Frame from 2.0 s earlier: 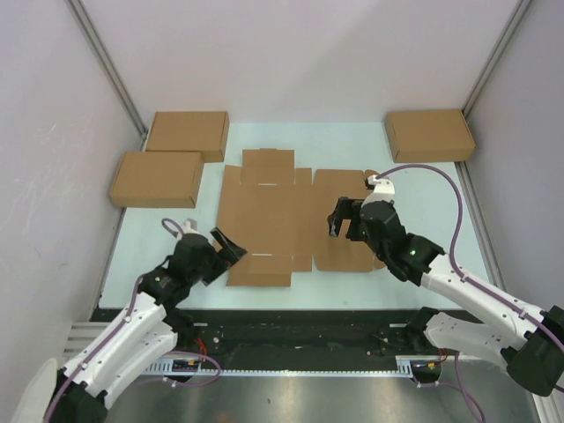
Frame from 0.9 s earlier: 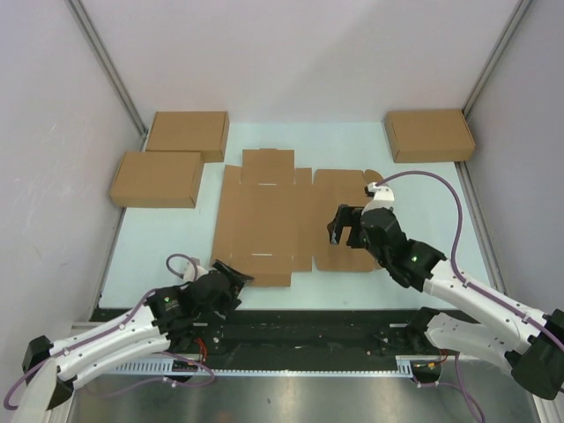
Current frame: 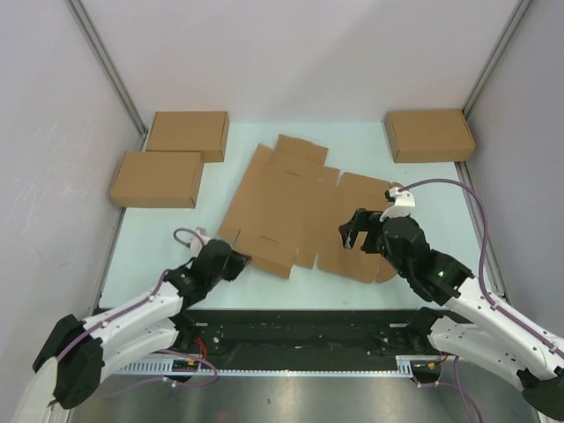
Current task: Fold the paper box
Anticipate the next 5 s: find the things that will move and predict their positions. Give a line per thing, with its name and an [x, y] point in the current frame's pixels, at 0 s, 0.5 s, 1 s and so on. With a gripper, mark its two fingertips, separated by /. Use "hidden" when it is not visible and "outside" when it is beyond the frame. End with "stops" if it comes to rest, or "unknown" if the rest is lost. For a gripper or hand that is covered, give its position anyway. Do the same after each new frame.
flat unfolded cardboard box blank: [304, 213] [322, 206] [336, 209] [344, 227] [344, 227] [344, 227] [325, 226] [292, 225] [282, 226] stops
robot's left gripper: [249, 257]/[249, 257] [252, 195]/[252, 195] [269, 186]/[269, 186] [257, 175]/[275, 175] [247, 208]/[266, 199] [264, 196]/[279, 187] [274, 199]/[274, 199] [234, 189]/[234, 189] [202, 171]/[226, 167] [263, 237]/[281, 236] [261, 253]/[279, 249]
robot's right gripper: [341, 227]/[371, 227] [349, 223]/[380, 223] [351, 231]/[383, 228] [348, 235]/[380, 231] [348, 233]/[380, 230] [345, 233]/[377, 230] [346, 232]/[378, 229] [347, 232]/[379, 228] [345, 232]/[377, 229] [338, 186]/[367, 192] [331, 156]/[354, 163]

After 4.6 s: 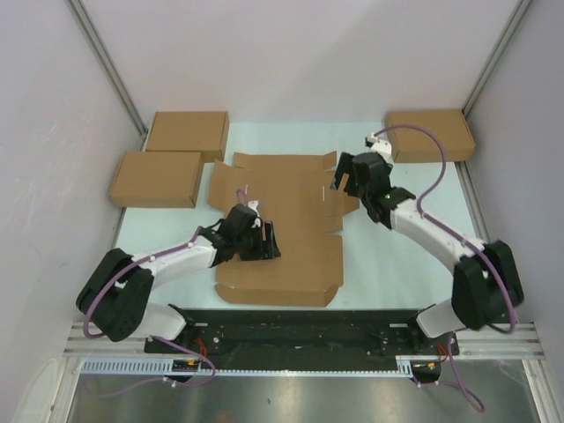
flat unfolded cardboard box blank: [282, 226] [282, 226] [282, 226] [280, 228] [281, 233] [287, 233] [289, 231] [291, 230] [292, 231] [293, 231] [297, 232]
robot's left gripper: [260, 254]/[279, 252] [260, 257]/[278, 253] [260, 257]/[277, 253] [258, 257]/[276, 253] [250, 258]/[270, 255] [257, 254]/[276, 250] [265, 252]/[282, 247] [267, 253]/[284, 248] [267, 255]/[284, 250] [268, 254]/[285, 249] [280, 249]/[297, 244]
robot's right gripper: [336, 176]/[364, 183] [329, 153]/[352, 160] [327, 155]/[345, 159] [330, 161]/[340, 163] [334, 170]/[335, 170] [350, 164]/[351, 164] [347, 156]/[359, 158] [353, 152]/[375, 157] [346, 167]/[362, 171] [349, 165]/[349, 165] [366, 163]/[366, 163]

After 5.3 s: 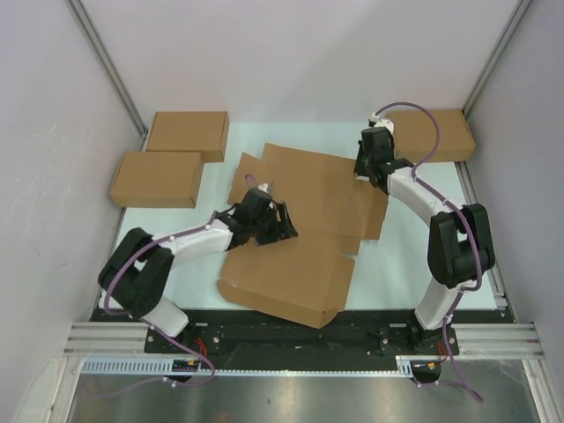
flat unfolded cardboard box blank: [300, 232] [295, 245] [293, 250] [293, 250] [293, 250] [294, 250] [296, 249] [300, 244] [304, 238] [307, 241] [309, 247]
robot's left gripper: [277, 239]/[296, 234] [268, 250]/[285, 245] [261, 251]/[279, 246] [223, 185]/[247, 174] [229, 183]/[252, 177] [235, 195]/[251, 191] [250, 199]/[251, 199] [249, 185]/[249, 185] [252, 187]/[252, 187] [254, 191]/[254, 191] [259, 189]/[259, 189]
robot's right gripper: [361, 166]/[361, 166] [357, 172]/[367, 172] [335, 156]/[359, 155] [312, 182]/[332, 181] [298, 185]/[319, 181] [303, 178]/[324, 174] [304, 178]/[325, 175] [314, 170]/[337, 166] [320, 162]/[344, 152] [326, 161]/[347, 146] [323, 159]/[341, 143]

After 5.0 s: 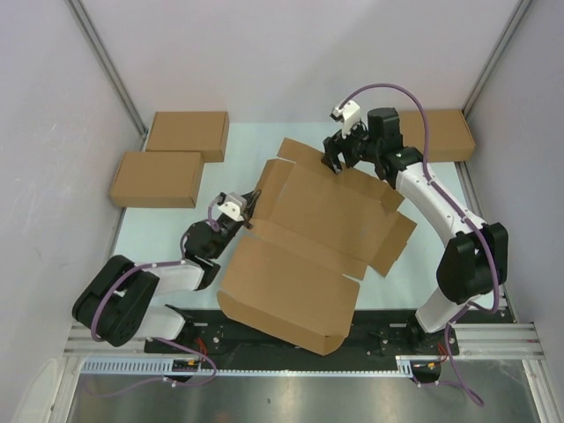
flat unfolded cardboard box blank: [309, 247] [305, 244] [299, 246] [295, 248] [294, 241] [294, 233] [294, 242] [293, 244] [290, 250] [290, 255] [290, 256]
robot's left gripper: [259, 189]/[259, 189] [256, 188]/[256, 188] [255, 191]/[255, 191] [253, 192]/[253, 192] [234, 179]/[252, 185] [219, 172]/[243, 176] [209, 166]/[236, 165] [219, 157]/[245, 158] [225, 132]/[254, 142] [234, 153]/[261, 162] [253, 192]/[274, 197]
robot's right gripper: [323, 159]/[341, 143] [324, 162]/[334, 151] [316, 172]/[322, 166] [314, 177]/[316, 175] [319, 170]/[319, 170] [316, 173]/[316, 172] [321, 176]/[321, 176] [314, 180]/[314, 180] [318, 166]/[319, 165] [312, 169]/[323, 159] [330, 178]/[341, 173]

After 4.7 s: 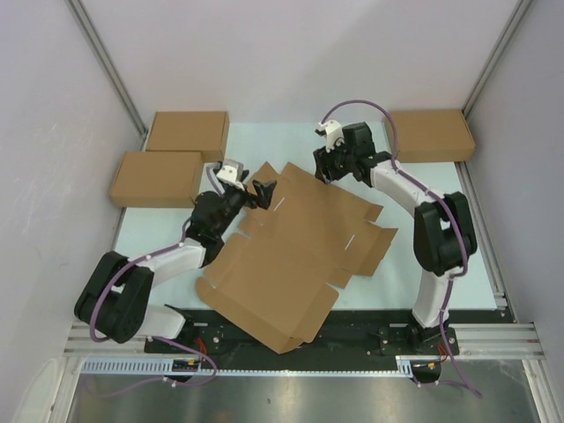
flat unfolded cardboard box blank: [290, 256] [290, 256] [290, 256] [288, 257] [285, 258] [281, 259] [280, 259] [276, 258] [278, 245] [287, 256] [286, 263]
robot's left gripper: [249, 171]/[274, 180] [255, 206]/[271, 208] [258, 216]/[271, 218] [259, 220]/[269, 220] [260, 220]/[269, 220] [261, 219]/[269, 219] [261, 219]/[269, 219] [256, 218]/[271, 219] [240, 171]/[266, 174] [257, 164]/[273, 174] [271, 162]/[284, 176]
robot's right gripper: [317, 175]/[329, 168] [330, 173]/[342, 169] [323, 182]/[334, 179] [320, 187]/[331, 184] [321, 188]/[323, 187] [312, 195]/[316, 194] [313, 197]/[316, 195] [316, 195]/[316, 195] [319, 184]/[319, 184] [324, 192]/[324, 192] [319, 194]/[319, 194]

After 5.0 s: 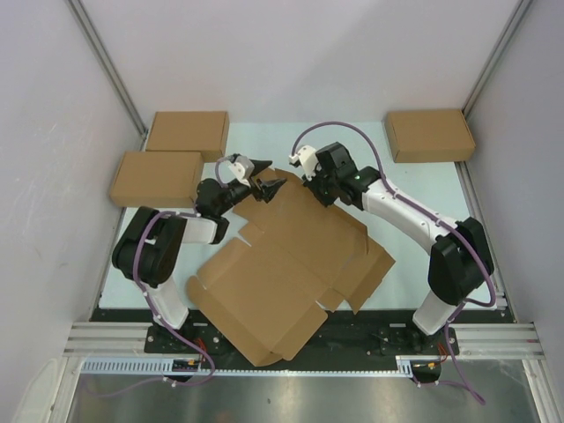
robot's left gripper: [273, 162]/[286, 177] [270, 162]/[283, 176] [279, 168]/[286, 177] [287, 176]/[288, 177] [294, 186]/[294, 186] [301, 193]/[301, 193] [283, 184]/[302, 198] [234, 184]/[260, 190] [230, 233]/[252, 227] [230, 241]/[247, 234] [242, 233]/[254, 229]

